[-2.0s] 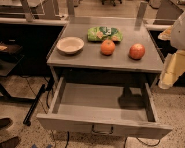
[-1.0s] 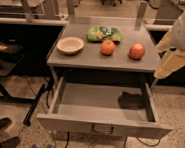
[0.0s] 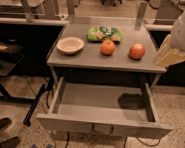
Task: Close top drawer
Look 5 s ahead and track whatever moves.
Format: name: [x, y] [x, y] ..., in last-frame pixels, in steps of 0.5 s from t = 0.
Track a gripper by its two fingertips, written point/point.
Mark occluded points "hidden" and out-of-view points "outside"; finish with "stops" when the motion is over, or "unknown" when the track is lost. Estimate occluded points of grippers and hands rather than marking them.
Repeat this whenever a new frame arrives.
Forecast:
robot gripper with yellow fingers: [154, 60]/[156, 63] [157, 60]/[159, 63] [167, 62]/[168, 64] [165, 76]/[167, 79] [165, 80]/[166, 84] [161, 91]/[163, 94] [159, 103]/[161, 106] [160, 123]/[161, 127] [159, 135]/[161, 139] [156, 141]/[158, 145] [153, 143]/[155, 146]

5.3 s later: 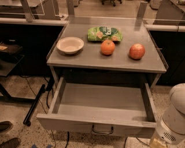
grey top drawer: [103, 108] [104, 107] [104, 104] [104, 100] [104, 99] [104, 96] [104, 94] [104, 92] [104, 90] [104, 88] [104, 85]
robot gripper with yellow fingers: [150, 144]/[152, 147] [147, 138]/[149, 141] [146, 131]/[148, 134] [144, 128]/[146, 130] [141, 125]/[144, 128] [138, 120]/[140, 122] [132, 111]/[135, 114] [132, 110]/[134, 112] [131, 107]/[133, 109] [128, 102]/[131, 105] [127, 97]/[129, 100]

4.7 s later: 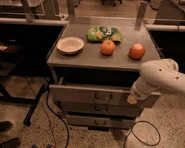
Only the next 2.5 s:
grey top drawer: [104, 87] [104, 84] [104, 82] stops
robot gripper with yellow fingers: [127, 100]/[130, 102] [126, 96]/[128, 99] [124, 94]/[126, 96] [123, 92]/[125, 95] [129, 101]/[131, 104] [136, 109]/[138, 112]

